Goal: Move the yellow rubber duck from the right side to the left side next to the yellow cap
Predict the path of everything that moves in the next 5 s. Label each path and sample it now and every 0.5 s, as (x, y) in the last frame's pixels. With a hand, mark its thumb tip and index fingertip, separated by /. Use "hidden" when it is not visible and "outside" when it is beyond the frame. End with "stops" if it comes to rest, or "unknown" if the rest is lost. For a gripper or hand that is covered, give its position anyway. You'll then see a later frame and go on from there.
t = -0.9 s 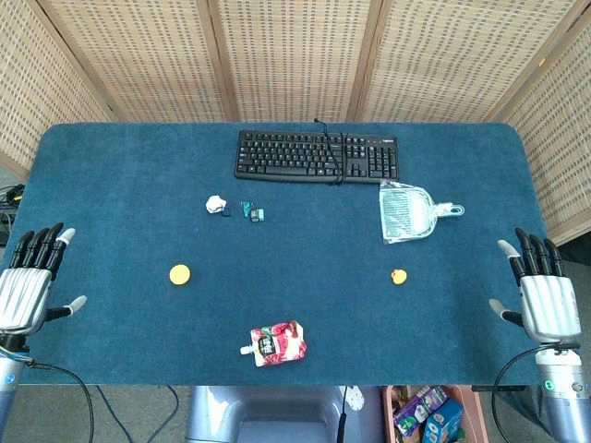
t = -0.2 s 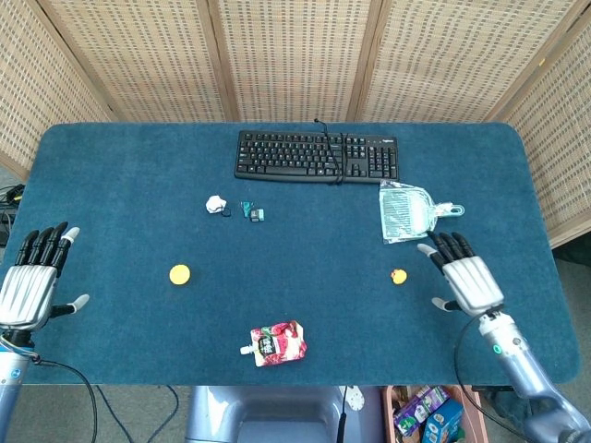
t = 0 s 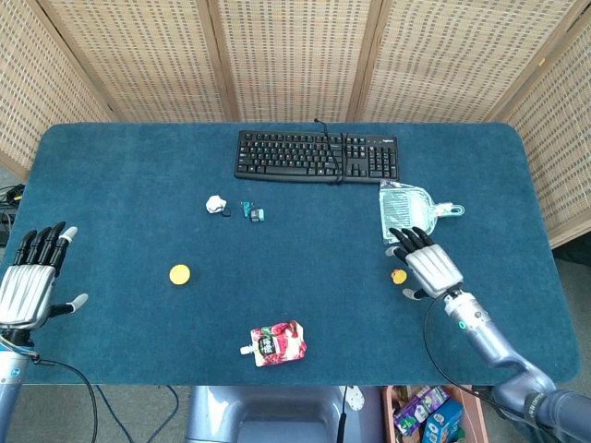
yellow rubber duck: (399, 276) (399, 276) (399, 275) (398, 274) (398, 274) (388, 272) (353, 264) (286, 272) (280, 284) (286, 284) (286, 284)
right robot hand: (404, 292)/(387, 252) (394, 286)/(381, 260) (394, 284)/(383, 264) (400, 284)/(390, 265) (401, 284)/(392, 266) (392, 281)/(383, 264) (358, 274)/(346, 256) (291, 279)/(273, 263) (285, 290)/(264, 274) (297, 288)/(272, 263) (391, 263)/(362, 214)

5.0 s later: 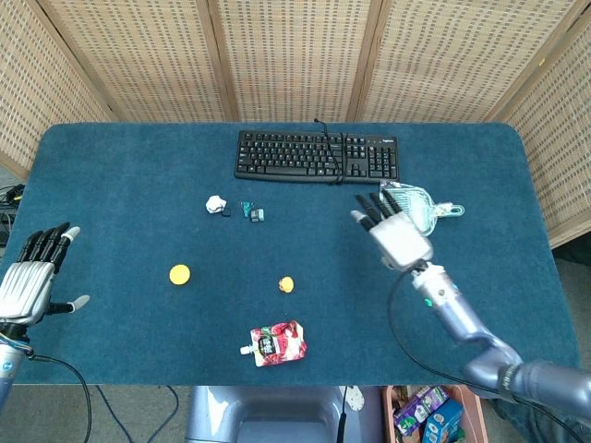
yellow rubber duck: (286, 284) (286, 284) (286, 284) (286, 284) (286, 284) (286, 284) (286, 284) (249, 257) (186, 262) (174, 269) (176, 272)
left robot hand: (88, 297)/(78, 228) (135, 289)/(153, 226) (206, 290)/(242, 250) (250, 290)/(286, 266) (274, 289)/(302, 270) (280, 291)/(304, 275) (281, 291)/(304, 275) (236, 268)/(262, 247) (178, 273)/(195, 252) (168, 278)/(181, 259) (170, 279)/(182, 262)
right robot hand: (384, 261)/(353, 213) (484, 285)/(489, 227) (495, 293)/(505, 234) (503, 294)/(517, 235) (505, 293)/(520, 234) (507, 293)/(523, 234) (506, 293)/(523, 234) (501, 295)/(515, 236) (494, 296)/(507, 236) stops

